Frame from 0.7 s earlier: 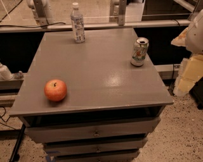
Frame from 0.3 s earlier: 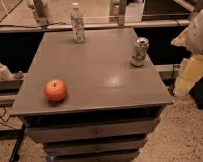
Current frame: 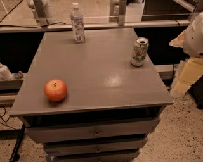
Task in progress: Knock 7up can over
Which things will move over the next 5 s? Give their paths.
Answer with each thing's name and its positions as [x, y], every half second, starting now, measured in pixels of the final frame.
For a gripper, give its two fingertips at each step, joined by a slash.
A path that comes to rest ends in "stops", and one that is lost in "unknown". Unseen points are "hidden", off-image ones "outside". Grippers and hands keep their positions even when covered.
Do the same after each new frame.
7up can: [140, 52] [140, 52] [140, 52] [140, 52] [140, 52] [134, 51] [119, 53] [107, 54] [104, 50] [102, 46] [99, 43]
robot gripper: [170, 44]/[174, 95] [167, 45]/[164, 92] [162, 45]/[155, 86] [157, 45]/[145, 78] [152, 45]/[136, 71] [138, 42]/[124, 65] [130, 42]/[117, 66] [128, 43]/[114, 68] [130, 43]/[117, 69] [134, 43]/[122, 69] [138, 40]/[129, 69]

